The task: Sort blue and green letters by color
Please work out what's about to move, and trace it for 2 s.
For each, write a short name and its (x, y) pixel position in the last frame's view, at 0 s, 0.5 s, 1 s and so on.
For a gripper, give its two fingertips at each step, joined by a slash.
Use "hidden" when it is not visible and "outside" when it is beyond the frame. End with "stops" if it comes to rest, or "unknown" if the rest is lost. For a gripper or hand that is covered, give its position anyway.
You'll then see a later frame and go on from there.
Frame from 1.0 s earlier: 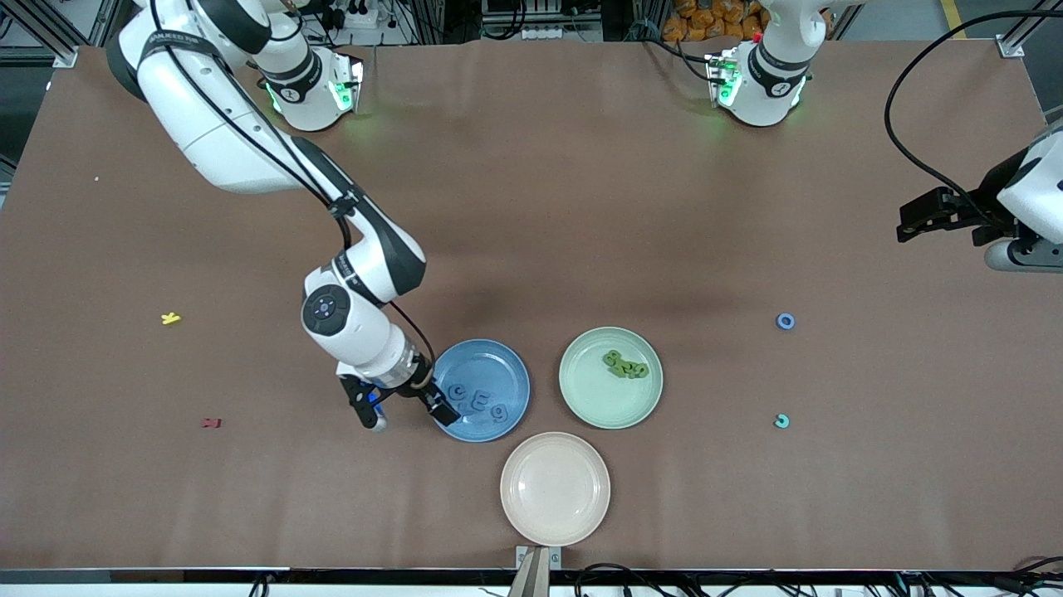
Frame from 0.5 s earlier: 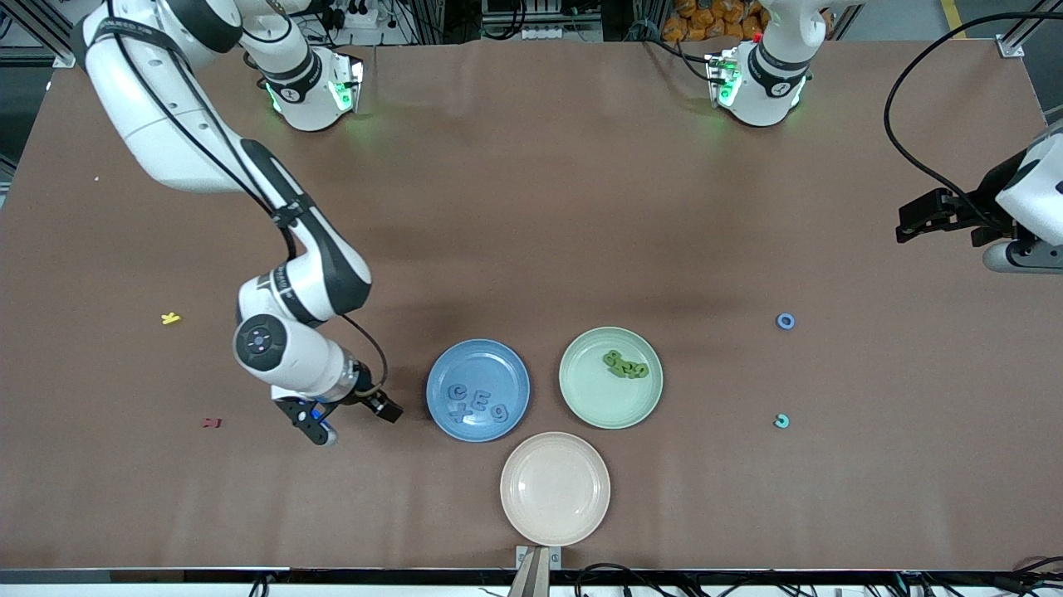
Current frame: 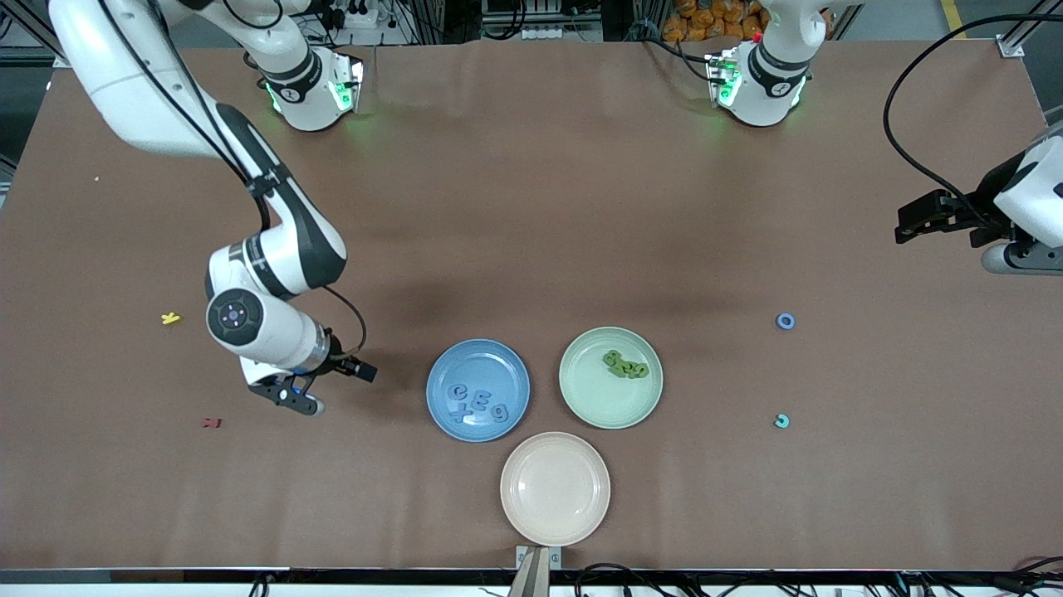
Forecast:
robot's right gripper: (325, 355)/(366, 371) (273, 313)/(318, 320) (211, 290)/(261, 291) (129, 268)/(190, 267) (65, 237)/(137, 236)

